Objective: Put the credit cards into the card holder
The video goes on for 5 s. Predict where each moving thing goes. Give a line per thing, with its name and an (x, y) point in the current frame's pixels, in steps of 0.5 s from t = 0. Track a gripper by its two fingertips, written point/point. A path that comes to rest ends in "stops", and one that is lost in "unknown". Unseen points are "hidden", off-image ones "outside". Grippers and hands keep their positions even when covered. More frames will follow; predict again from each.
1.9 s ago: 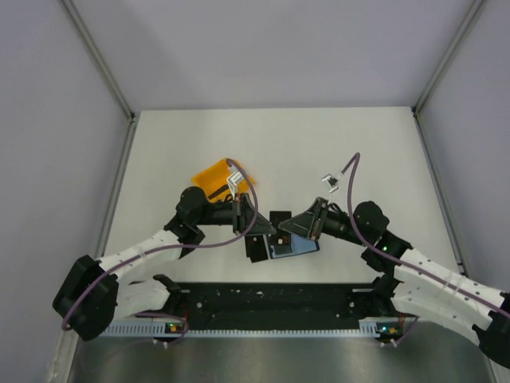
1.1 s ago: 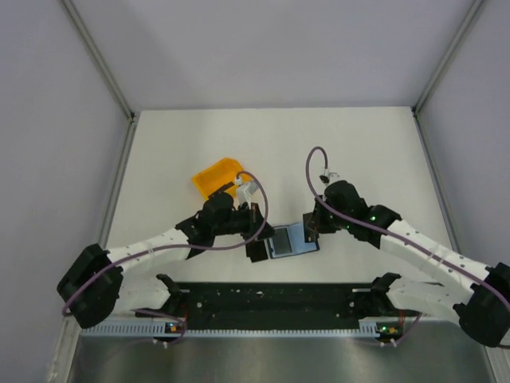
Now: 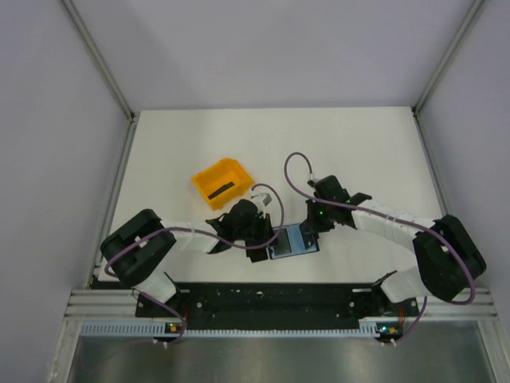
blue card holder: (292, 241) (291, 242) (290, 242) (289, 242) (287, 242) (286, 242) (284, 243) (280, 245) stops
black credit card with chip: (308, 235) (304, 236) (301, 237) (304, 238) (309, 239) (310, 240) (307, 241) (302, 241) (293, 242) (281, 247) (277, 247)
robot's left gripper: (279, 242)/(279, 242) (281, 240)/(281, 240) (296, 234)/(296, 234) (292, 237)/(292, 237) (290, 238)/(290, 238) (290, 239)/(290, 239) (290, 239)/(290, 239) (286, 241)/(286, 241) (280, 229)/(280, 229) (254, 233)/(254, 233) (249, 244)/(249, 244)
robot's right gripper: (306, 232)/(306, 232) (299, 233)/(299, 233) (297, 233)/(297, 233) (298, 233)/(298, 233) (308, 236)/(308, 236) (309, 238)/(309, 238) (303, 238)/(303, 238) (298, 240)/(298, 240) (290, 237)/(290, 237) (276, 245)/(276, 245) (273, 244)/(273, 244)

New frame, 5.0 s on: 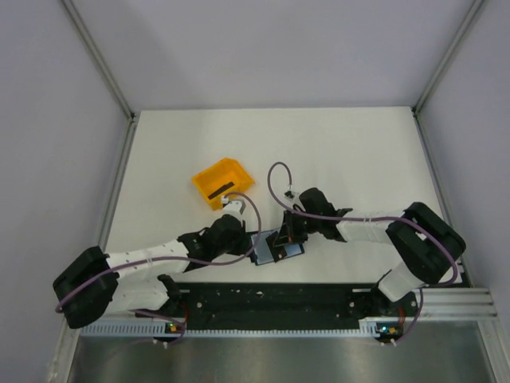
robot's left gripper: (249, 243)/(249, 243) (257, 240)/(257, 240) (259, 246)/(259, 246) stops
robot's right gripper: (273, 245)/(273, 245) (273, 244)/(273, 244) (274, 238)/(274, 238) (277, 236)/(277, 236) (278, 238)/(278, 238) (276, 238)/(276, 238) (275, 240)/(275, 240) (282, 238)/(282, 238) stops

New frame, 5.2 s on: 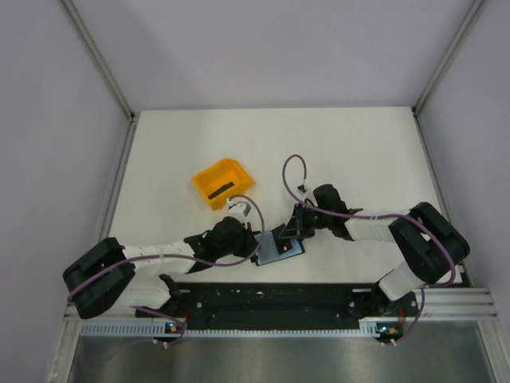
black credit card with chip: (282, 239) (281, 241) (279, 242) (277, 243) (275, 244) (272, 246) (269, 247) (269, 247) (270, 245) stops
robot's left gripper: (259, 246)/(259, 246) (259, 246)/(259, 246) (259, 246)/(259, 246) (259, 246)/(259, 246) (259, 246)/(259, 246) (258, 246)/(258, 246) (246, 245)/(249, 245) (244, 250)/(244, 250) stops
robot's right gripper: (279, 236)/(279, 236) (278, 239)/(278, 239) (276, 239)/(276, 239) (273, 239)/(273, 239) (274, 241)/(274, 241) (267, 244)/(267, 244) (266, 245)/(266, 245) (266, 245)/(267, 245) (260, 243)/(263, 243) (264, 240)/(275, 239) (275, 242)/(278, 241)

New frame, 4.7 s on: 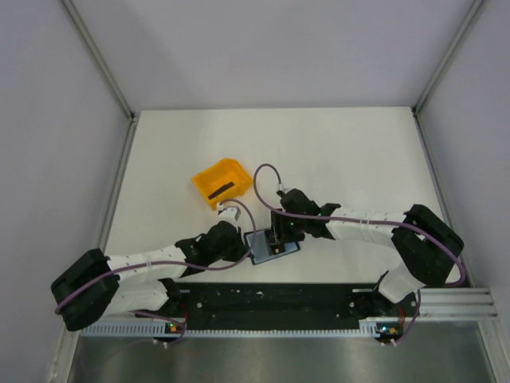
blue card holder: (272, 245) (271, 244) (272, 244) (273, 245) (273, 245) (274, 245) (274, 244) (283, 242) (292, 240) (302, 239) (304, 240)
black credit card with chip: (274, 242) (267, 243) (263, 244) (262, 246) (261, 246) (261, 247) (262, 247) (272, 244) (282, 241) (292, 239) (293, 240)
robot's right gripper: (270, 242)/(280, 241) (274, 241)/(274, 241) (262, 245)/(267, 244) (272, 236)/(273, 236) (271, 241)/(271, 241) (269, 242)/(272, 241) (295, 234)/(313, 233) (287, 240)/(297, 241) (300, 237)/(300, 237) (325, 236)/(332, 237) (292, 230)/(296, 229)

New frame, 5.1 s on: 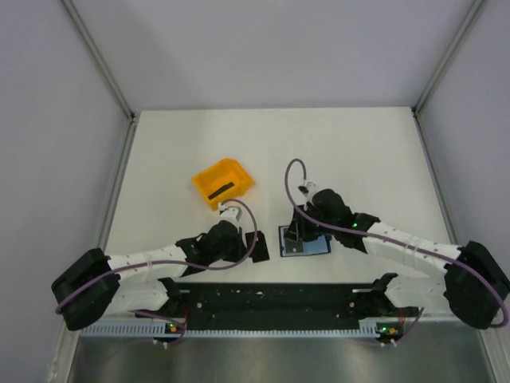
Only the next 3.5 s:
black credit card: (257, 247) (256, 247) (256, 247) (254, 248) (253, 248) (253, 248) (258, 252) (264, 257)
robot's right gripper: (284, 235)/(289, 234) (264, 246)/(272, 245) (257, 243)/(263, 243) (256, 243)/(261, 243) (257, 245)/(261, 245) (256, 247)/(258, 247) (248, 249)/(250, 249) (267, 246)/(271, 246)

